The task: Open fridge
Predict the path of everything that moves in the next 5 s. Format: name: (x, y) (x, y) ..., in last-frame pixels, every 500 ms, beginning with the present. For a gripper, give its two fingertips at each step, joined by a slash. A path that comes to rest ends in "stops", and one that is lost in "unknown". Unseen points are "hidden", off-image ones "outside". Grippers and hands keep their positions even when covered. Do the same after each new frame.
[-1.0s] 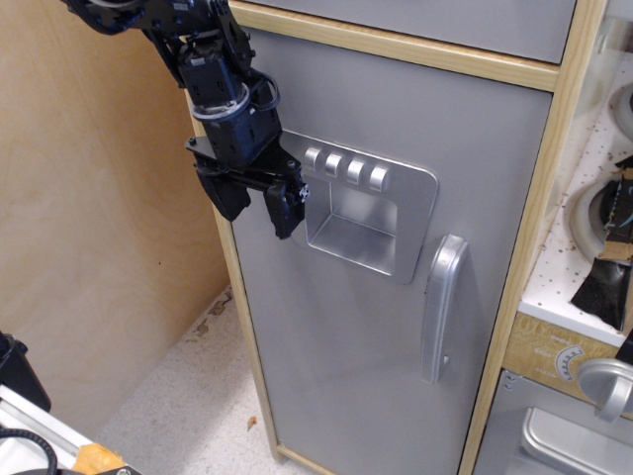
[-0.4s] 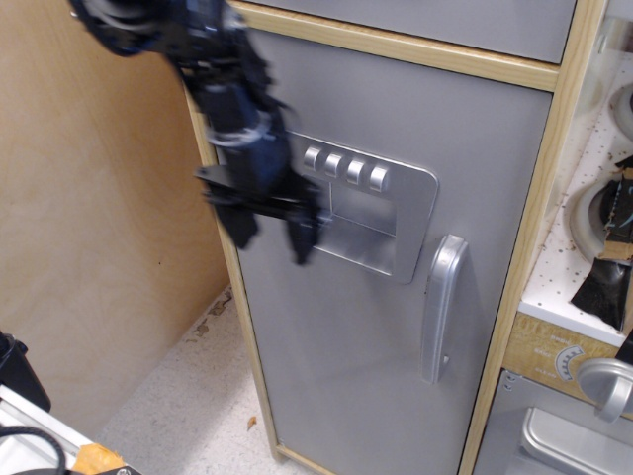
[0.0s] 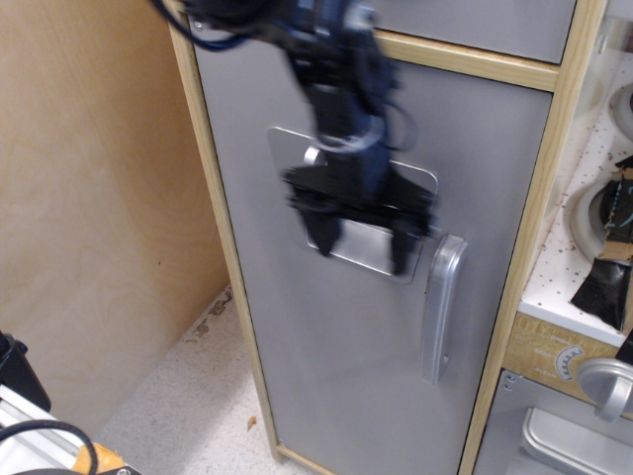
grey fridge door: (366, 251) (366, 251) (366, 251) (361, 256) (354, 263) (323, 273) (318, 275) (318, 275) (318, 275) (298, 278) (278, 281)
black robot gripper: (325, 254)/(400, 273) (378, 267)/(450, 292) (393, 276)/(460, 303) (393, 297)/(441, 316) (386, 327)/(420, 338) (364, 410)/(432, 423) (441, 453)/(549, 459) (520, 366)/(621, 389) (466, 299)/(561, 321) (396, 283)/(483, 305) (326, 267)/(405, 290)

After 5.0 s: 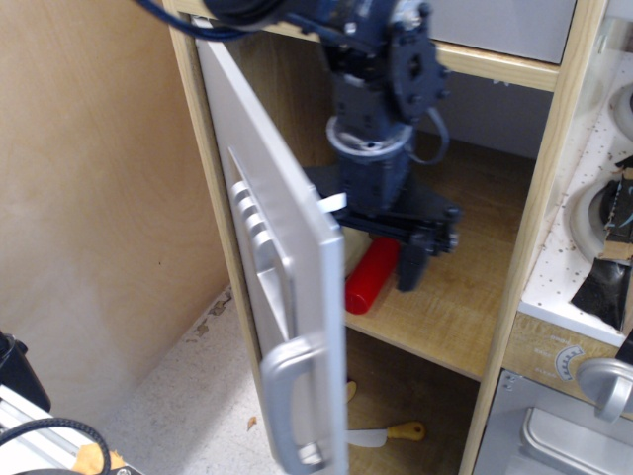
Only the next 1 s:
grey fridge door: (278, 281) (210, 297) (141, 313)
black robot gripper: (326, 267)/(405, 290) (249, 252)/(324, 274) (171, 237)/(243, 257)

